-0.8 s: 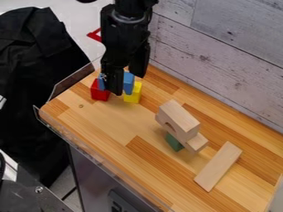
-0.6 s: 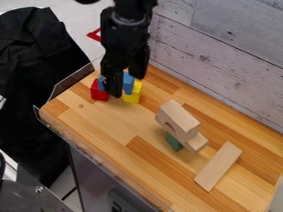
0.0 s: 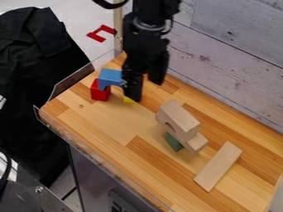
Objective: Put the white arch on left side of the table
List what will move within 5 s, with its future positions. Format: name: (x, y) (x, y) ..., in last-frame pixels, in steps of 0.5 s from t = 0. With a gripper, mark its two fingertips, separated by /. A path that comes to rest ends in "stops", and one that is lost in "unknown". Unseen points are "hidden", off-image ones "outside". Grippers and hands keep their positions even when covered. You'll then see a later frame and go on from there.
pale wooden arch block: (179, 120) (179, 120) (179, 120) (179, 120) (178, 120) (176, 119) (166, 105) (145, 100) (131, 113) (117, 126) (113, 129)
black robot gripper: (134, 100)/(157, 83) (163, 108)/(186, 92) (167, 116)/(190, 101) (164, 127)/(187, 113) (165, 130)/(186, 116) (165, 130)/(184, 116) (155, 117)/(174, 102) (137, 113)/(154, 98) (123, 125)/(139, 110) (109, 137)/(124, 122) (103, 128)/(121, 112)

